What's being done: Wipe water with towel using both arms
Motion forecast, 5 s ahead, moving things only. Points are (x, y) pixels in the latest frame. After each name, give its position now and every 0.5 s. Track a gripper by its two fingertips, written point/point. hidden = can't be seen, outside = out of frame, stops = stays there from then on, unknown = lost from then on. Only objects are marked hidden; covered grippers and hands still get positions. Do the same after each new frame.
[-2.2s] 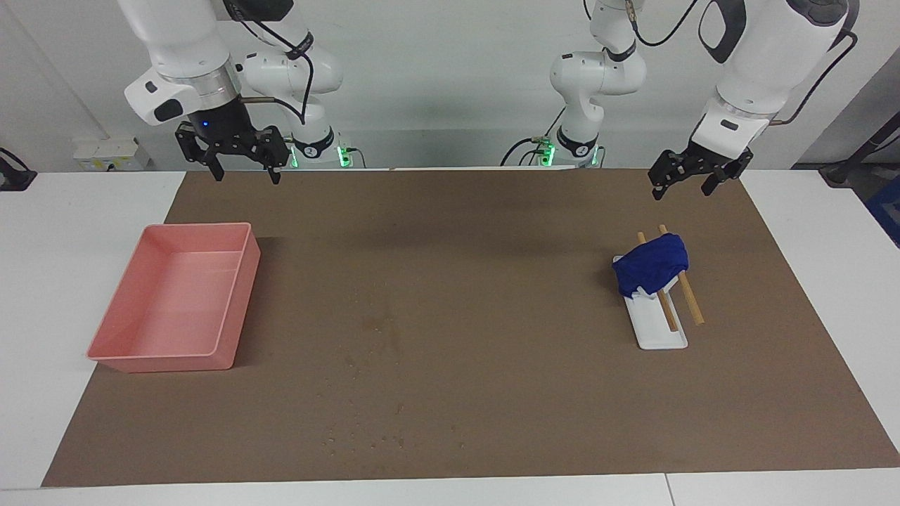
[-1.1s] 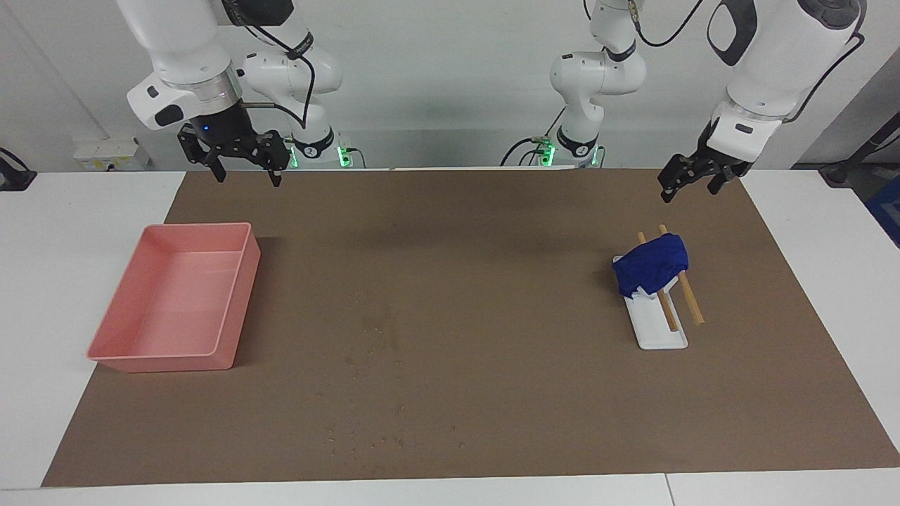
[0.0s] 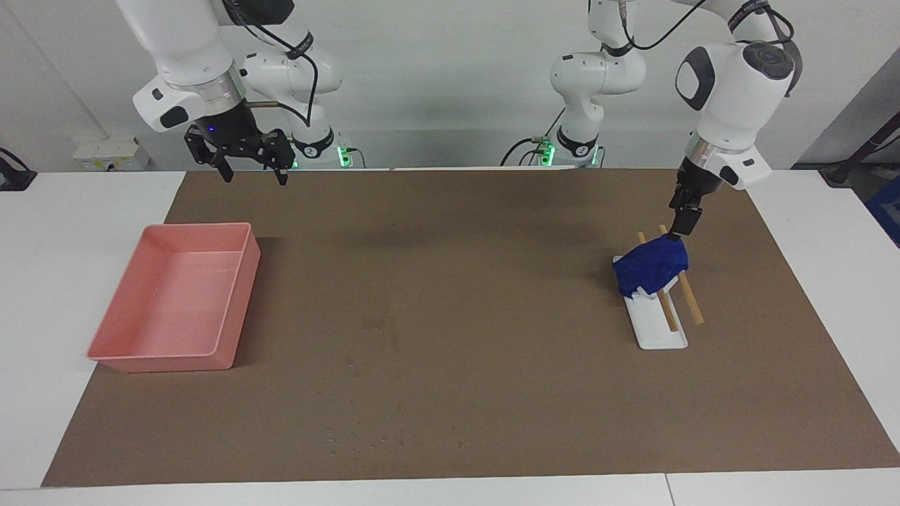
blue towel: (651, 264) (651, 264) (651, 264) (651, 265) (650, 266) (652, 262) (618, 253) (563, 240) (506, 223) (476, 209) (447, 206)
robot's left gripper: (674, 239)/(675, 209) (679, 260)/(672, 231) (682, 269)/(667, 240) (670, 272)/(657, 243) (664, 270)/(657, 250) (661, 262)/(659, 255) (645, 250)/(643, 243) (566, 234)/(565, 227) (521, 216)/(518, 209) (484, 199)/(480, 193) (455, 191)/(450, 185)
robot's right gripper: (232, 178)/(283, 182) (232, 178)/(283, 182) (232, 178)/(283, 181) (233, 178)/(283, 181) (233, 178)/(284, 181) (233, 178)/(284, 181) (244, 175)/(292, 181) (322, 167)/(359, 179) (397, 165)/(422, 184) (429, 172)/(449, 195) (442, 170)/(463, 192)

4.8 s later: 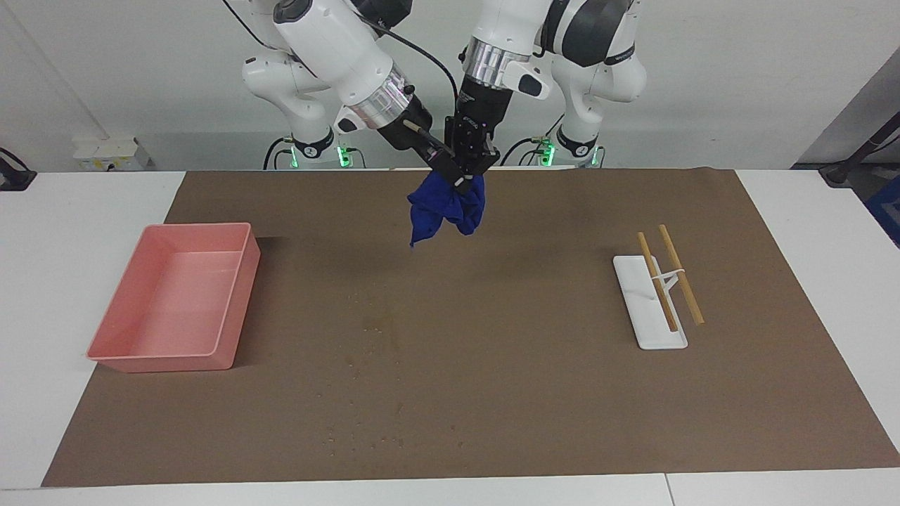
blue towel: (446, 205) (450, 206) (468, 201) (479, 197) (478, 194) (478, 194) (479, 197) (478, 200) (459, 218) (409, 260) (381, 321)
robot's left gripper: (457, 191)/(452, 186) (459, 191)/(453, 186) (473, 192)/(468, 186) (492, 190)/(486, 184) (489, 186)/(483, 180) (489, 186)/(483, 180) (488, 186)/(482, 180) (487, 185)/(481, 180) (490, 187)/(477, 174) (529, 201)/(510, 172) (651, 208)/(649, 175)
robot's right gripper: (444, 168)/(466, 190) (432, 180)/(453, 200) (437, 189)/(453, 202) (444, 201)/(444, 202) (426, 191)/(442, 203) (438, 182)/(457, 201) (459, 190)/(473, 202) (464, 198)/(467, 200) (455, 202)/(458, 205) (399, 239)/(402, 241) (382, 331)/(384, 334)

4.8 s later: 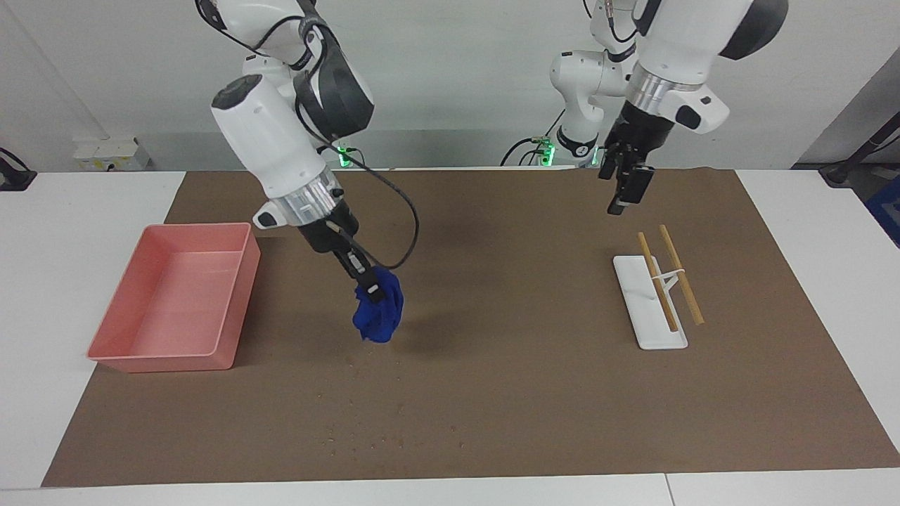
blue towel: (378, 306) (387, 352) (396, 398) (393, 391) (387, 368) (380, 344) (368, 324) (356, 305) (342, 287) (310, 282) (279, 277)
robot's left gripper: (618, 213)/(608, 180) (654, 208)/(652, 174) (654, 208)/(652, 174) (666, 205)/(671, 173) (666, 205)/(671, 173) (668, 204)/(677, 173) (668, 204)/(679, 174) stops
robot's right gripper: (378, 299)/(380, 302) (385, 380)/(388, 383) (382, 409)/(385, 411) (370, 400)/(373, 402) (357, 367)/(360, 369) (358, 323)/(361, 325) (366, 287)/(370, 289) (358, 272)/(361, 274) (310, 283)/(314, 284) (274, 243)/(278, 244) (184, 228)/(189, 229)

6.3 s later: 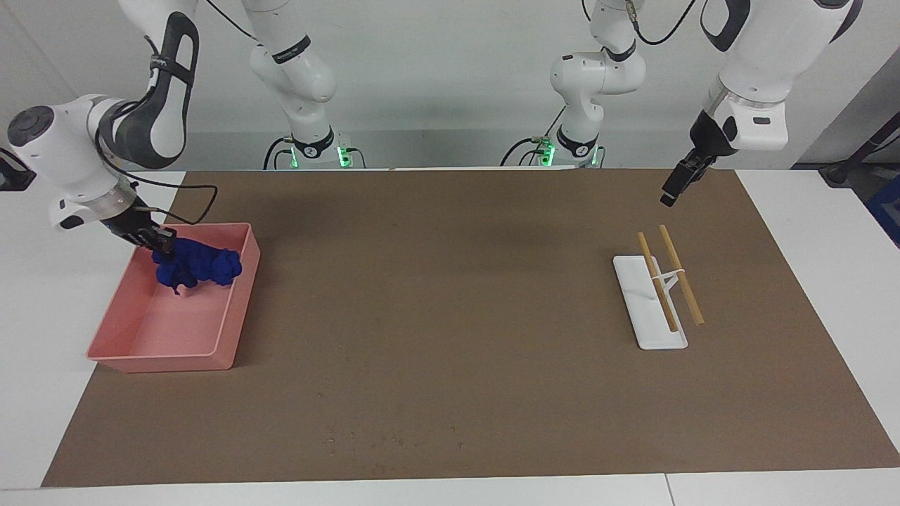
robot's left gripper: (669, 204)/(691, 177) (669, 203)/(696, 179) (669, 203)/(696, 179) (670, 203)/(699, 180) (670, 202)/(701, 181) (670, 202)/(701, 181) (672, 202)/(707, 183) stops
robot's right gripper: (166, 256)/(170, 257) (169, 260)/(174, 260) (166, 257)/(172, 258) (146, 243)/(185, 247) (186, 208)/(234, 212) (226, 183)/(276, 189) (209, 171)/(261, 178) (201, 170)/(253, 175) (203, 171)/(255, 177) stops

